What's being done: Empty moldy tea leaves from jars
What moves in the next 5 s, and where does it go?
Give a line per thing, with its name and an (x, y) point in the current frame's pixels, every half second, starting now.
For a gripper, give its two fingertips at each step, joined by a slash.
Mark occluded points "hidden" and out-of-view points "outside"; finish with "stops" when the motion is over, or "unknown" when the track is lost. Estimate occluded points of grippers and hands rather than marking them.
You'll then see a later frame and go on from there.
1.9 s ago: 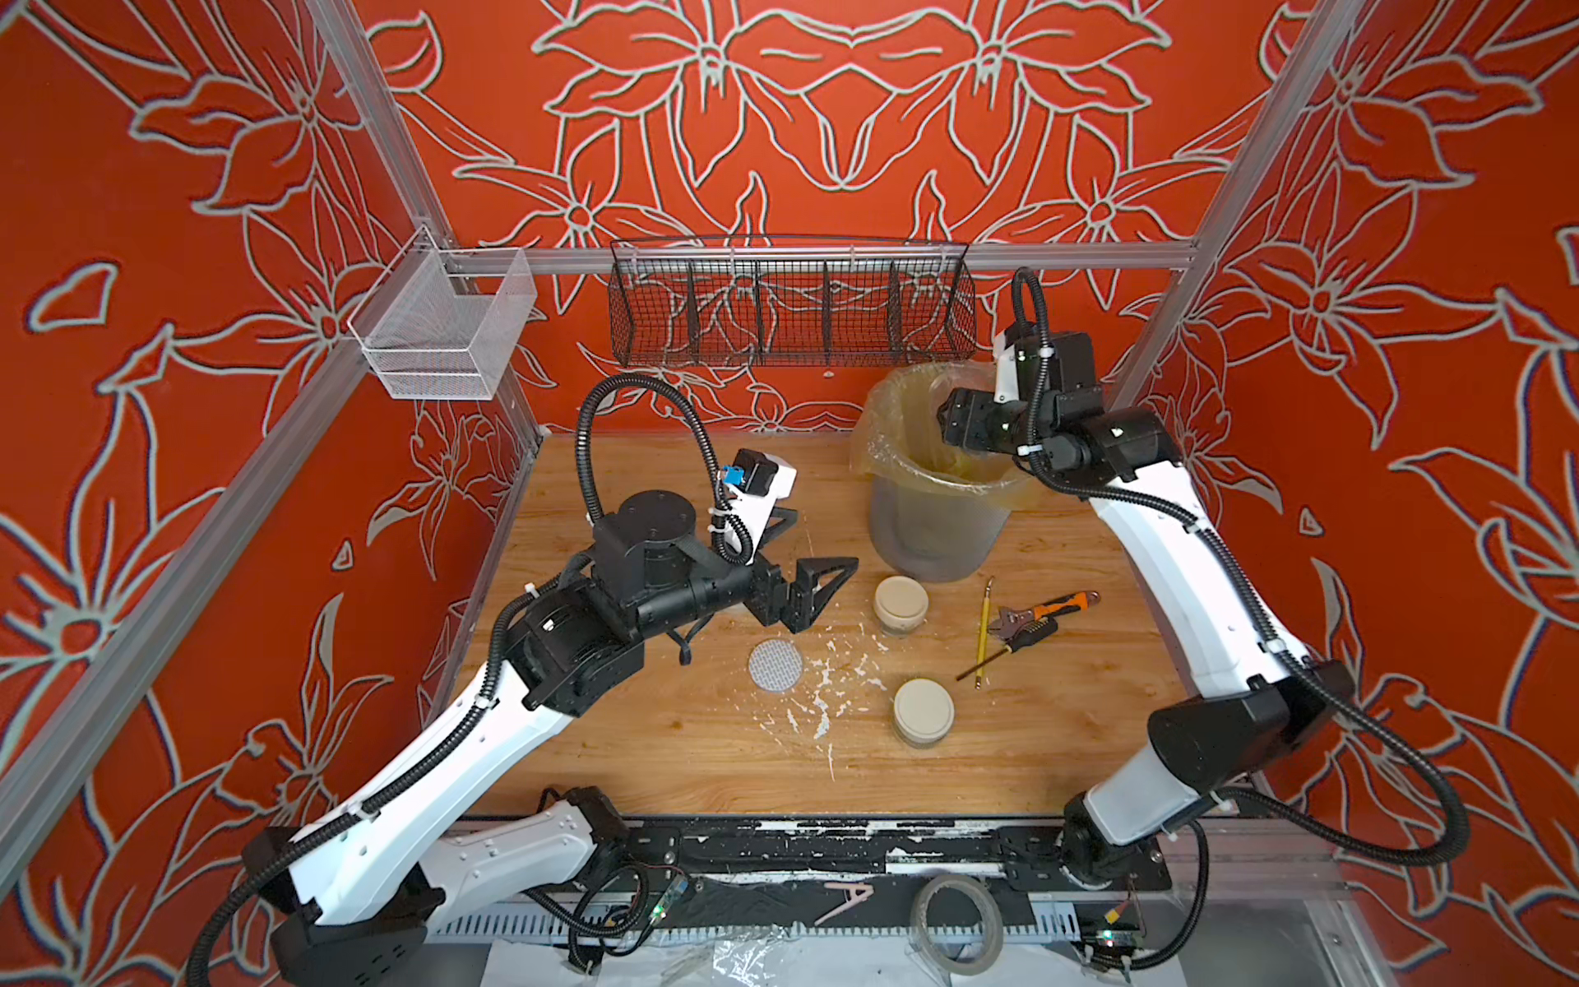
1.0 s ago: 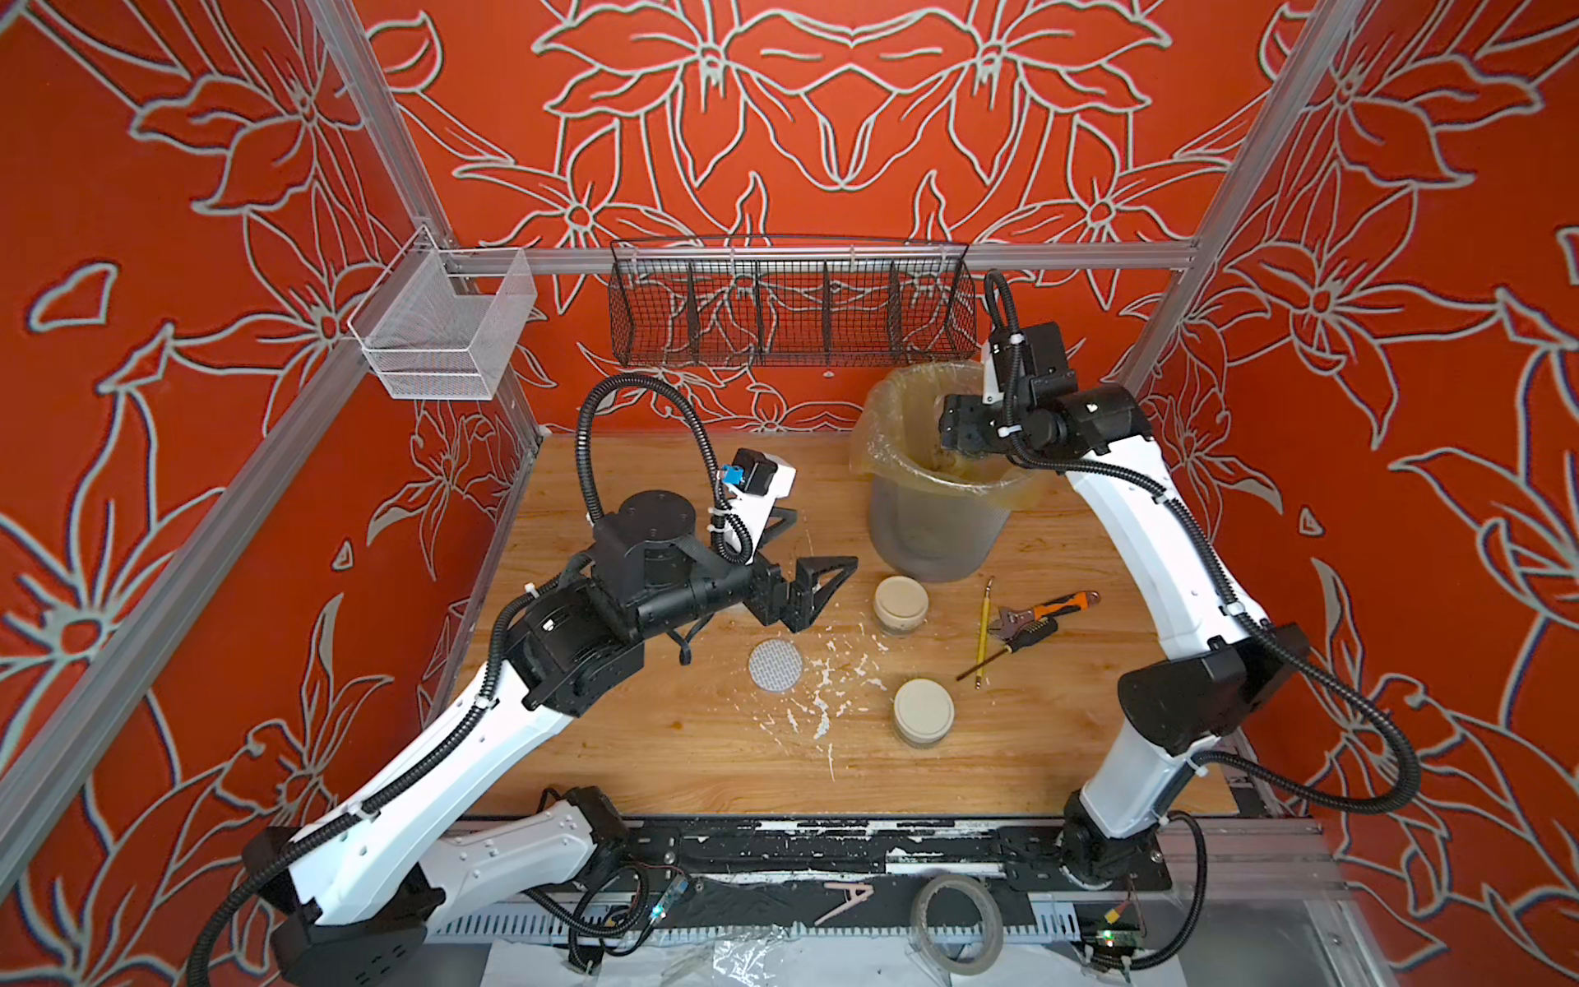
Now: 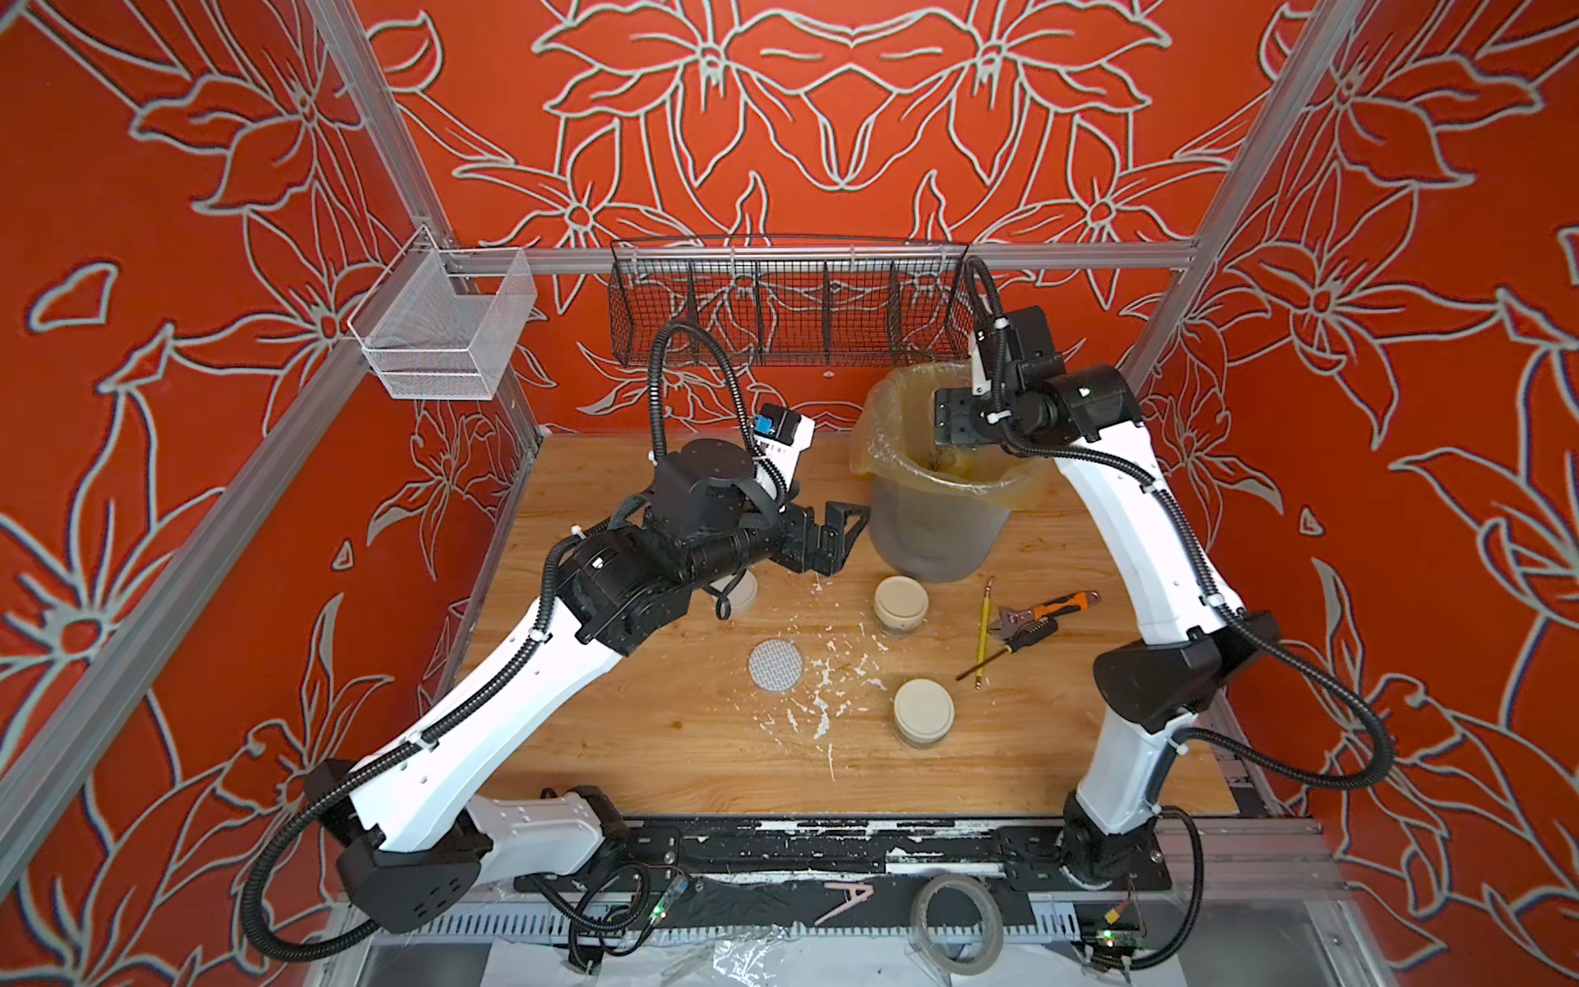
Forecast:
clear empty jar: (952, 439) (951, 440) (950, 442) (948, 452) (955, 446) (945, 446) (955, 439) (955, 442) (954, 428) (953, 415) (955, 403)
robot's left gripper: (800, 487)/(867, 513) (797, 495)/(863, 522) (798, 499)/(863, 528) (800, 498)/(864, 527) (802, 498)/(866, 527) (802, 498)/(866, 528) (801, 502)/(865, 533) (796, 503)/(859, 534) (798, 501)/(861, 535) (880, 435)/(916, 504) (934, 369)/(958, 441)

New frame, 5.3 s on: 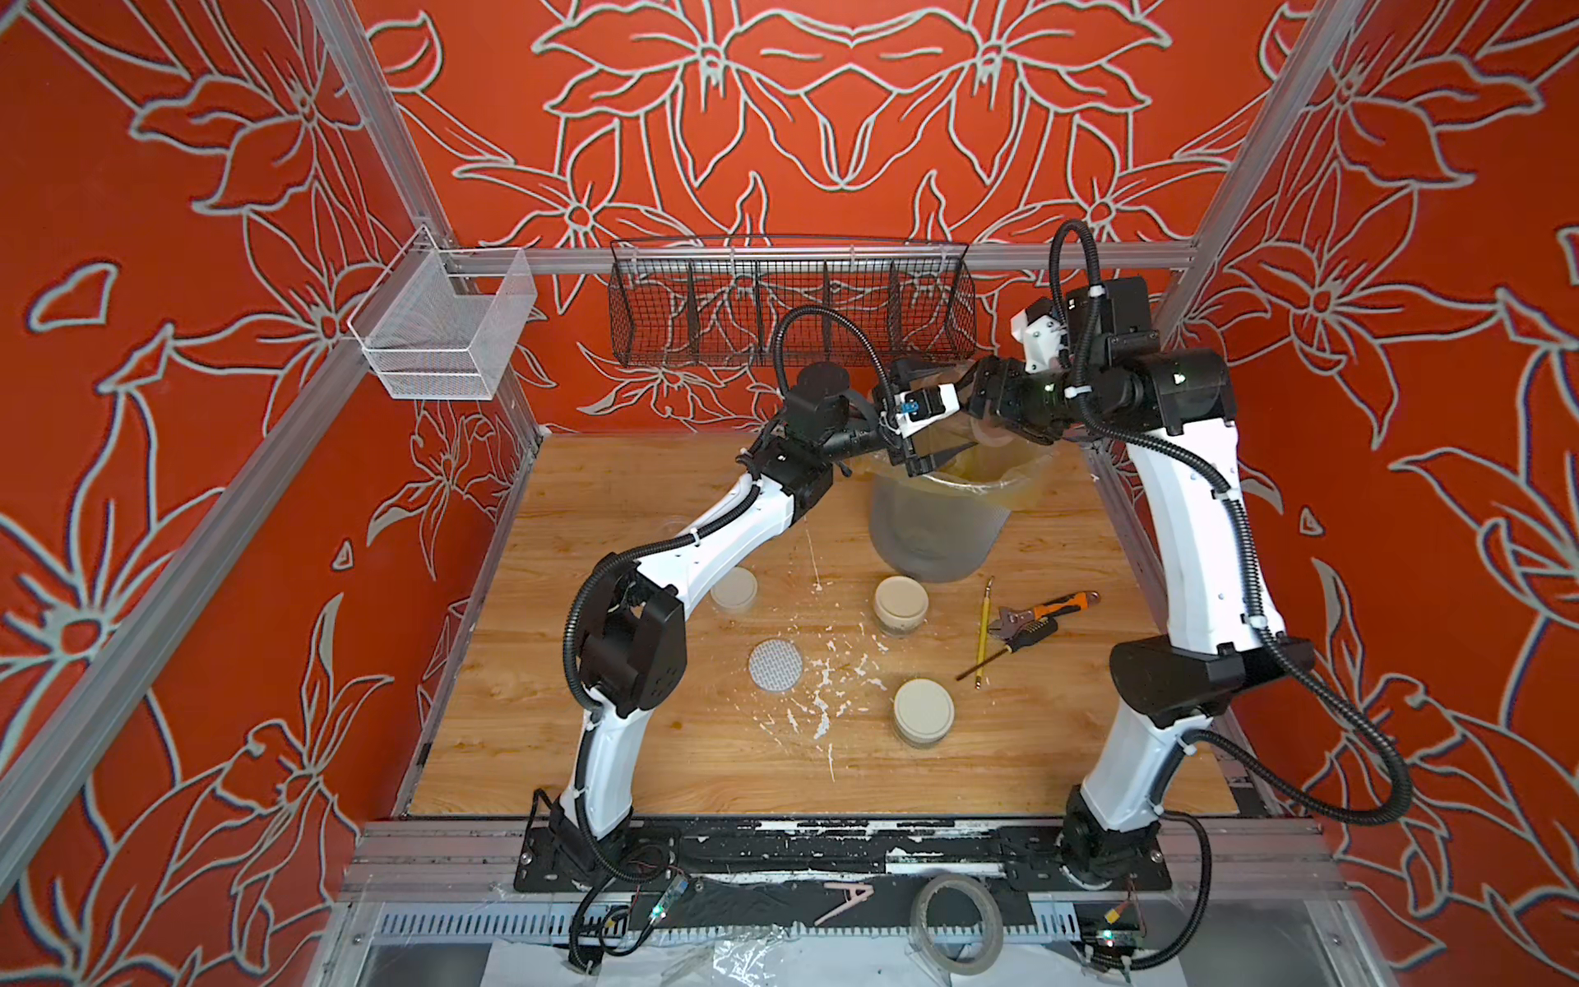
clear empty jar: (965, 400) (972, 397) (975, 400) (975, 400) (974, 395) (966, 383) (951, 382) (937, 392) (927, 388) stops
robot's left gripper: (953, 366)/(973, 438) (959, 363)/(979, 433) (963, 366)/(980, 438) (973, 367)/(982, 442) (970, 372)/(989, 431) (948, 364)/(998, 396) (877, 399)/(930, 433) (847, 406)/(901, 454) (876, 365)/(917, 431) (898, 341)/(932, 415) (905, 345)/(937, 418)
robot's right gripper: (944, 398)/(989, 418) (950, 392)/(995, 413) (949, 399)/(993, 418) (945, 405)/(988, 422) (950, 394)/(994, 415) (946, 363)/(993, 383) (970, 367)/(1029, 376) (931, 385)/(988, 389) (941, 350)/(973, 383) (919, 356)/(927, 398) (918, 348)/(920, 392)

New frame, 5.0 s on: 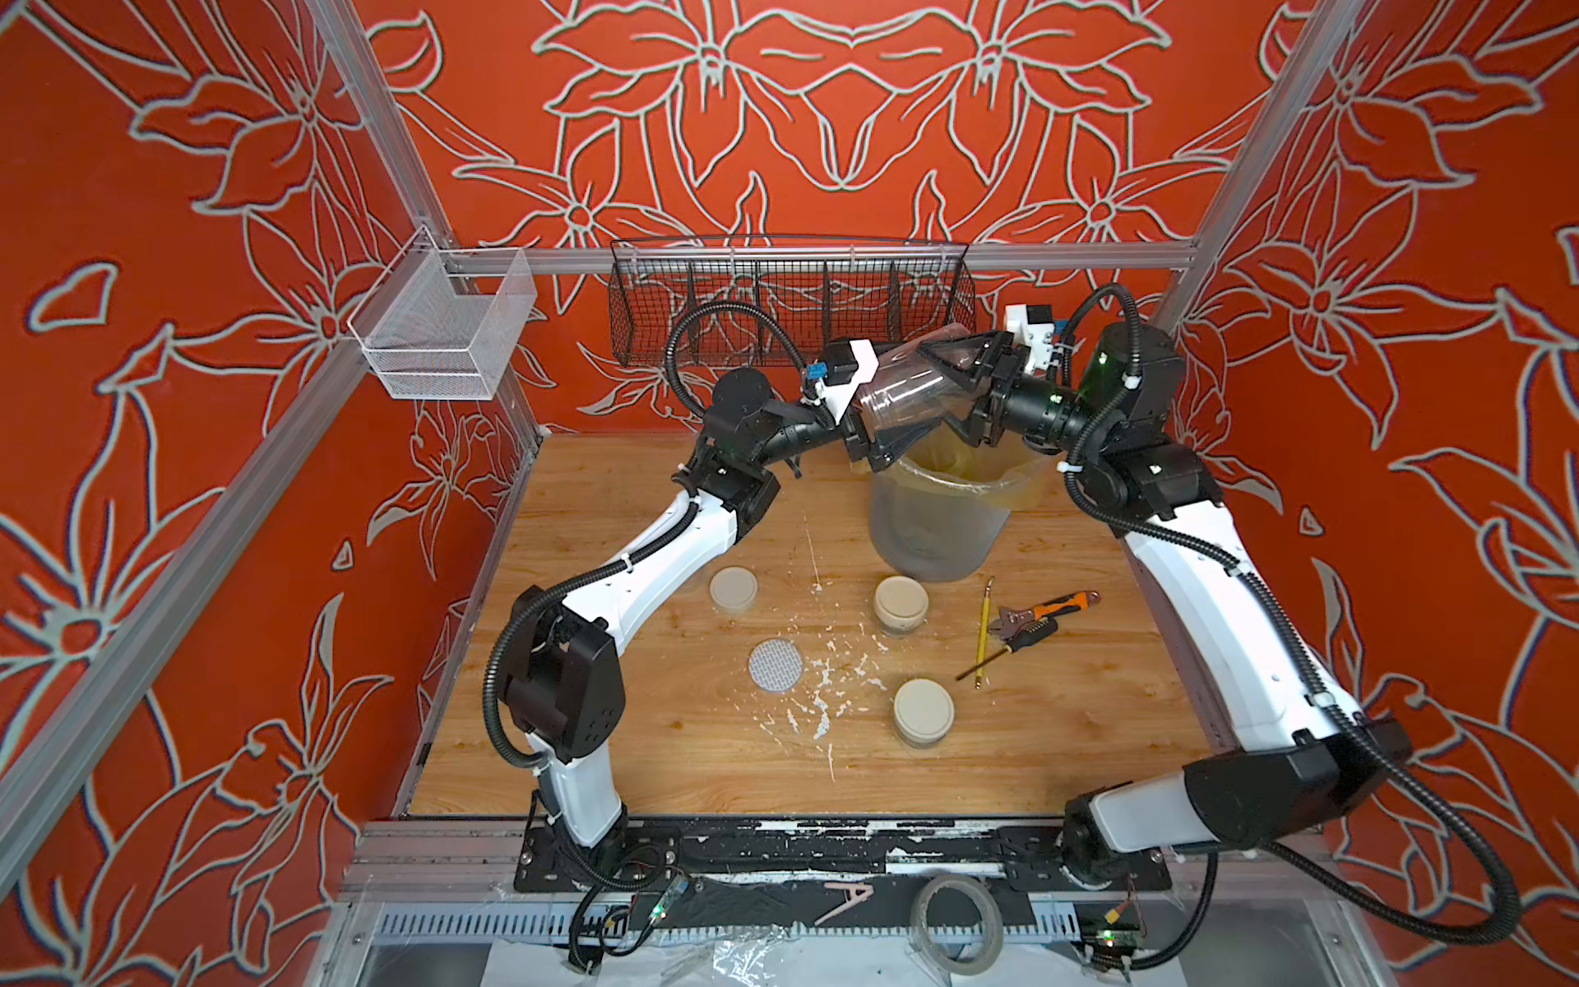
clear empty jar: (918, 380) (913, 375) (877, 376) (776, 440) (711, 601) (706, 630) stops
robot's left gripper: (905, 345)/(937, 418) (910, 348)/(935, 406) (865, 349)/(903, 392) (739, 442)/(794, 445) (665, 613)/(721, 611) (667, 640)/(718, 636) (671, 642)/(732, 636) (668, 631)/(732, 623) (711, 584)/(773, 586) (833, 592)/(898, 616) (872, 591)/(930, 616)
robot's right gripper: (918, 348)/(920, 392) (919, 347)/(918, 390) (970, 368)/(979, 410) (925, 444)/(969, 460) (851, 531)/(903, 526) (853, 548)/(906, 540) (855, 549)/(909, 541) (866, 545)/(921, 537) (925, 546)/(987, 541) (980, 590)/(1045, 591) (993, 605)/(1057, 610)

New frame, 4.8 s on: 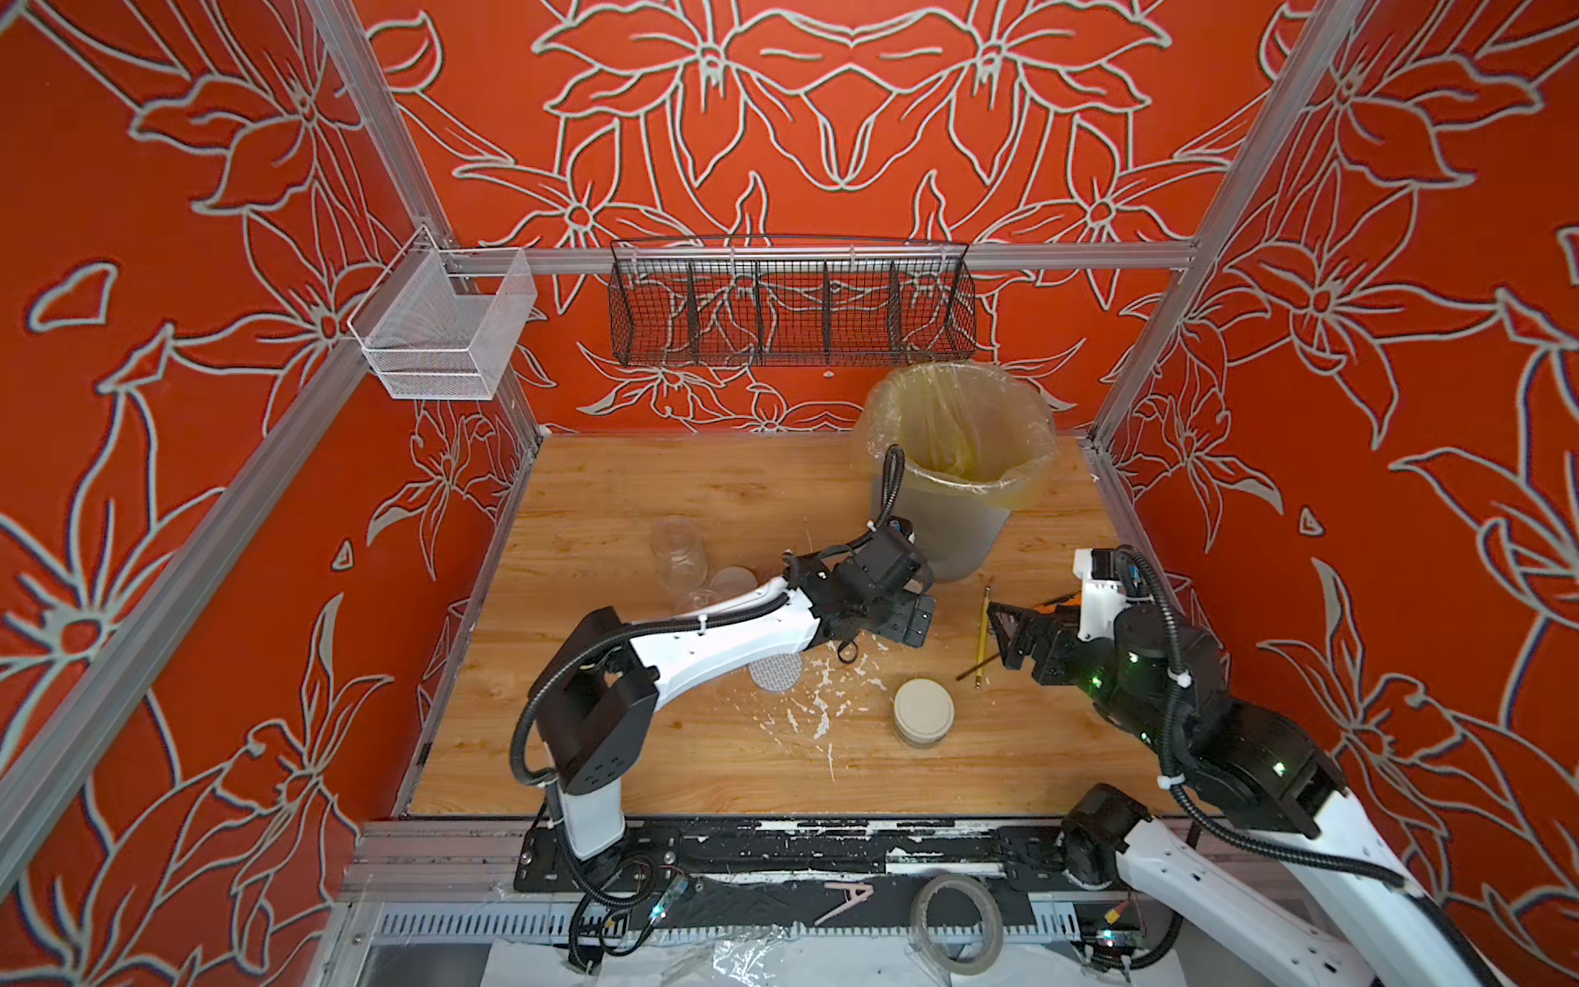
clear jar with tea leaves: (901, 607) (901, 607) (901, 607) (901, 607) (901, 602) (907, 589) (912, 583) (915, 585) (915, 585) (918, 580) (920, 572)
beige jar lid: (901, 600) hidden hidden hidden hidden hidden (907, 567) stops
robot's left gripper: (863, 590)/(925, 613) (875, 585)/(932, 610) (876, 586)/(930, 611) (880, 592)/(927, 614) (869, 588)/(921, 610) (865, 553)/(917, 565) (886, 570)/(932, 583) (888, 570)/(934, 581) (888, 572)/(934, 582) (885, 574)/(933, 573) (878, 555)/(934, 559)
robot's right gripper: (988, 605)/(1053, 610) (993, 606)/(1057, 611) (972, 612)/(1035, 615) (966, 616)/(1027, 617) (961, 609)/(1019, 598) (908, 638)/(952, 585) (882, 614)/(923, 555) (883, 613)/(918, 559) (884, 607)/(920, 553) stops

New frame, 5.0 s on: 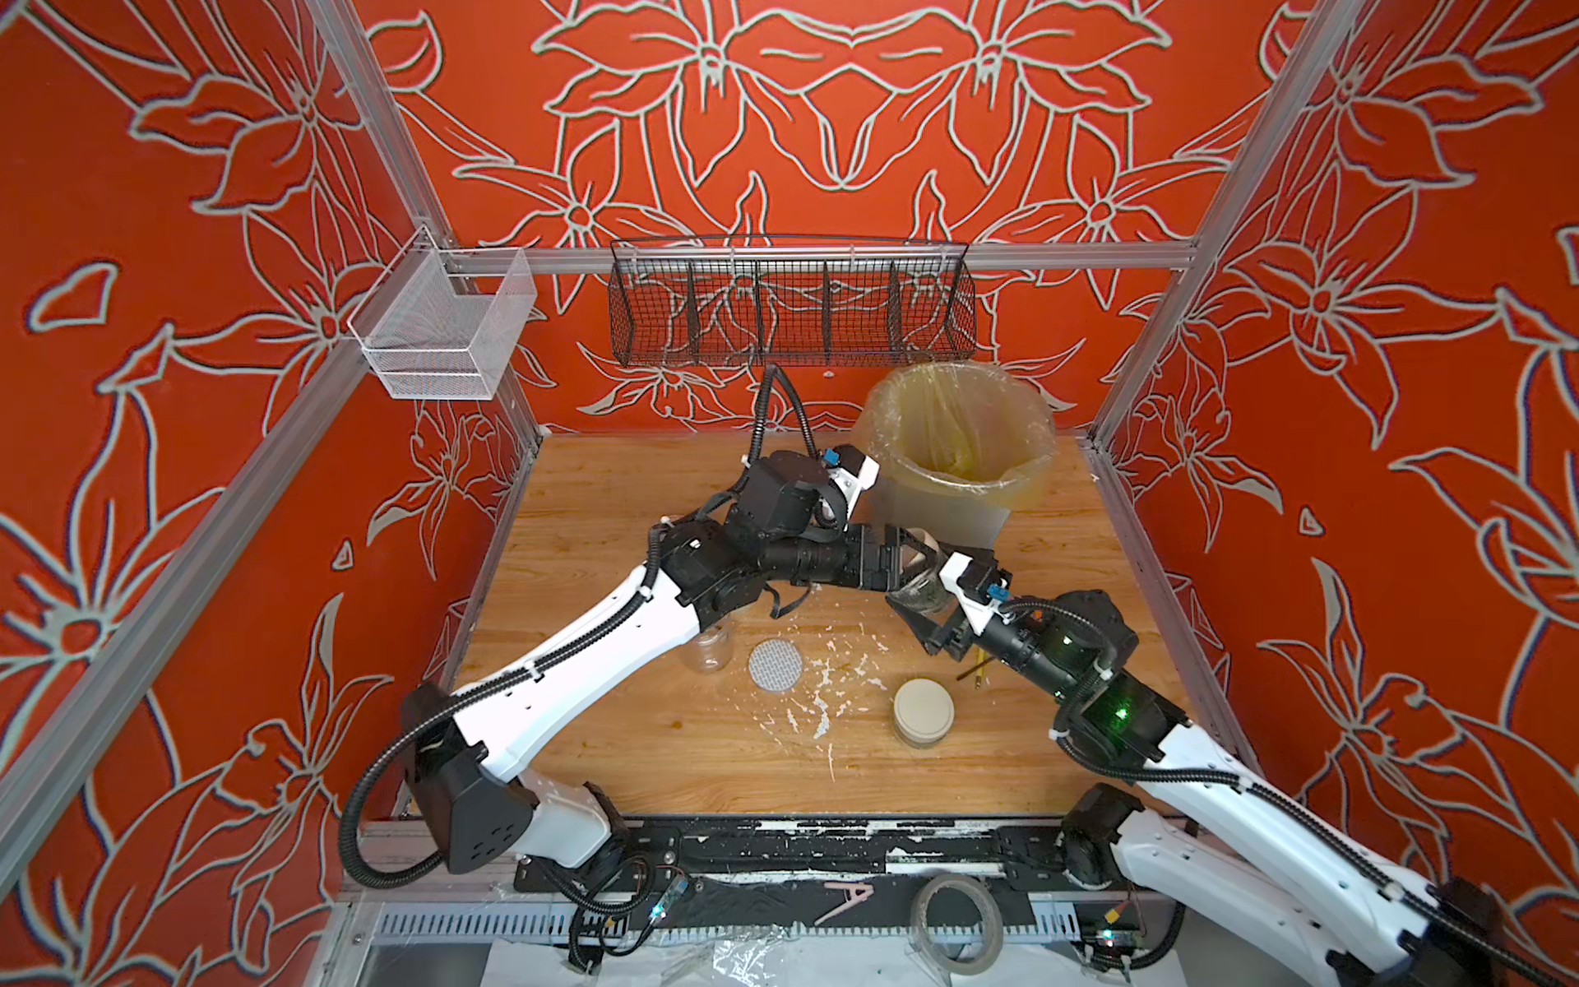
clear jar with tea leaves: (920, 572) (924, 583) (917, 597) (915, 597) (916, 591) (920, 576) (924, 557) (953, 554) (969, 567) (965, 585) (963, 585)
beige jar lid: (910, 555) (913, 569) (903, 587) (901, 587) (901, 581) (901, 562) (883, 540) (846, 541) (824, 545) hidden (809, 597)
robot's left gripper: (878, 555)/(934, 559) (859, 528)/(897, 588) (897, 549)/(908, 619) (904, 564)/(910, 625) (905, 565)/(913, 613) (888, 545)/(927, 556) (859, 539)/(908, 519) (814, 524)/(868, 513) (800, 550)/(852, 550) (797, 581)/(845, 582) (790, 593)/(838, 593)
robot's right gripper: (887, 597)/(926, 545) (895, 611)/(931, 552) (890, 634)/(917, 569) (888, 632)/(914, 567) (889, 627)/(917, 563) (888, 586)/(928, 529) (891, 578)/(932, 523) (911, 571)/(960, 522) (938, 577)/(985, 540) (932, 599)/(975, 564) (929, 600)/(972, 566)

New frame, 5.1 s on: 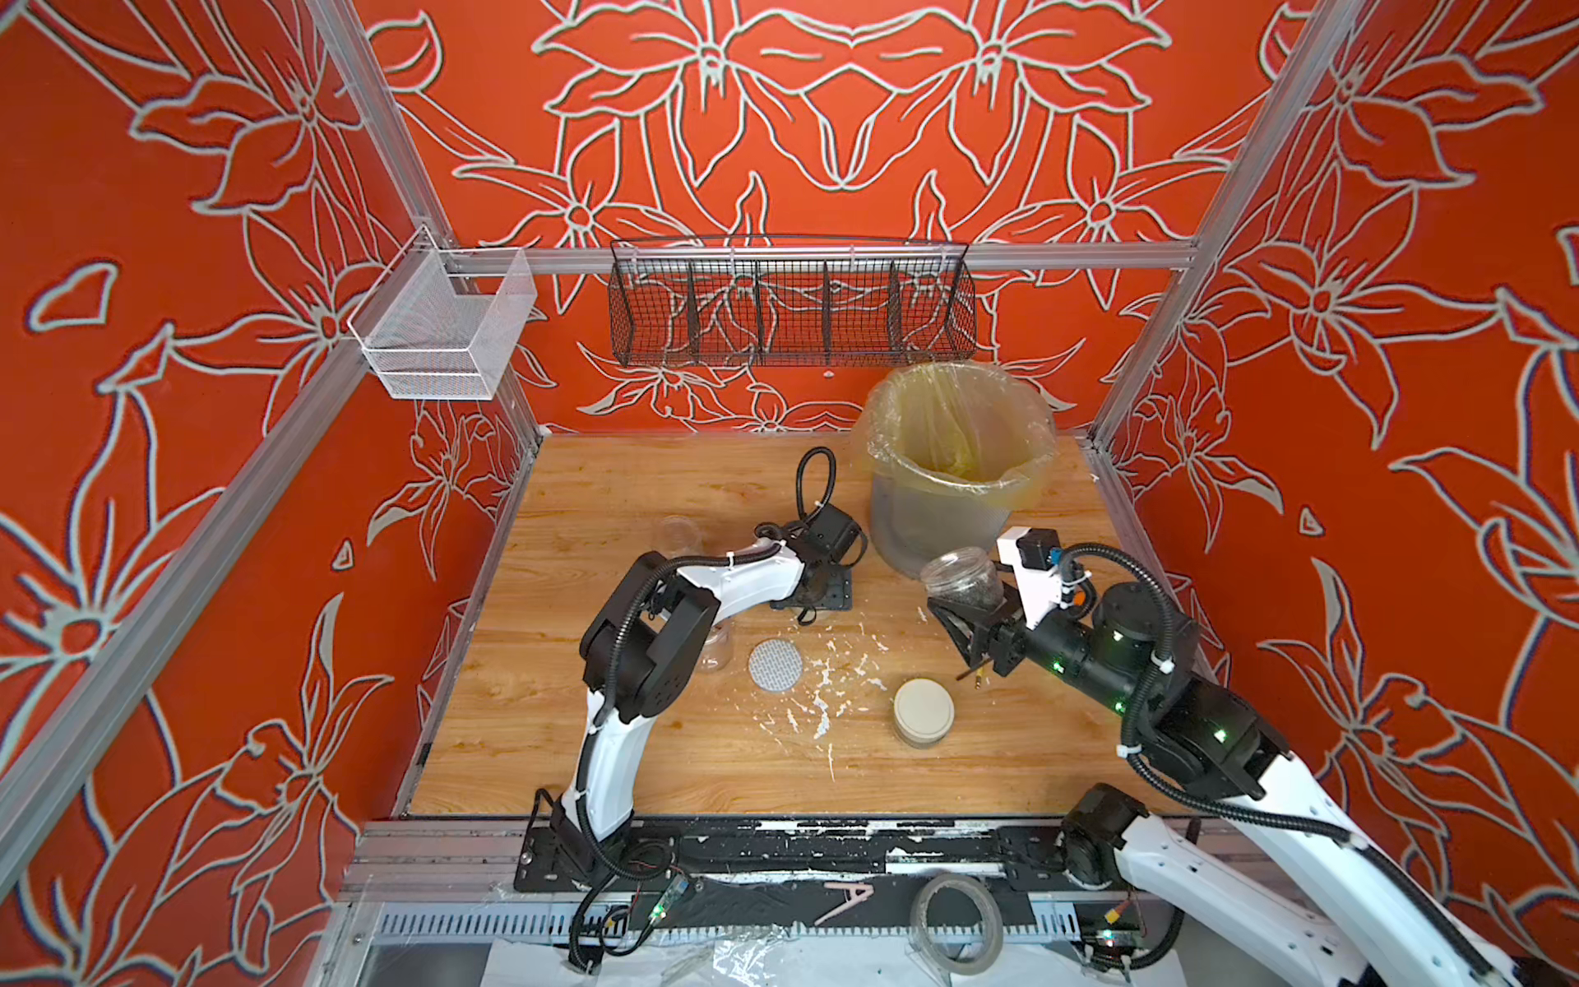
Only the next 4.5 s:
clear jar with tea leaves: (962, 585) (960, 582) (955, 577) (941, 563) (927, 552) (923, 549) (923, 545) (923, 538) (919, 530) (918, 519)
robot's left gripper: (790, 593)/(837, 594) (782, 595)/(837, 595) (790, 556)/(851, 552) (853, 516)/(896, 529) (888, 544)/(927, 564) (901, 545)/(944, 560) (904, 540)/(941, 546) (902, 528)/(942, 513) (898, 520)/(935, 498) (898, 514)/(934, 490)
robot's right gripper: (929, 600)/(972, 566) (927, 595)/(971, 562) (923, 590)/(967, 558) (906, 579)/(948, 541) (893, 571)/(929, 528) (887, 574)/(920, 529) (888, 571)/(922, 525) (886, 569)/(933, 507) (876, 543)/(924, 488) (873, 532)/(923, 477)

